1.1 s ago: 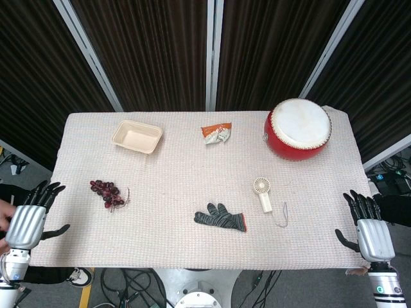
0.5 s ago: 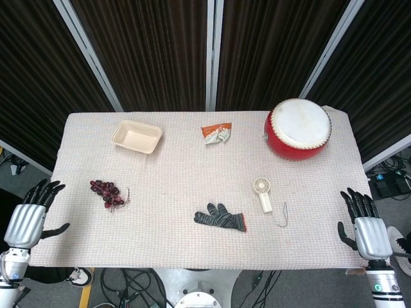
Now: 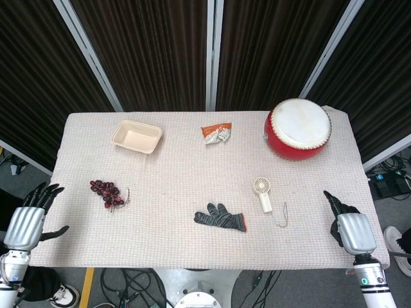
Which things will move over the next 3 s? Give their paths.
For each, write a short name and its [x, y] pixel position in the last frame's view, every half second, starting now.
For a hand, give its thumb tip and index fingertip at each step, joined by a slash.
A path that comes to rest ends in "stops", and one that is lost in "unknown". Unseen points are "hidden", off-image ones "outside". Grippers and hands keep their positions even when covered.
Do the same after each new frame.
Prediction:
left robot hand: [69, 227]/[64, 187] [64, 227]/[58, 188] [61, 227]/[55, 189] [60, 228]/[53, 189] [59, 228]/[53, 189] [60, 227]/[54, 189] [62, 228]/[57, 189]
right robot hand: [333, 224]/[324, 191] [297, 221]/[283, 195] [284, 220]/[270, 196] [278, 218]/[264, 194] [277, 218]/[264, 194] [282, 214]/[270, 191] [304, 204]/[293, 180]

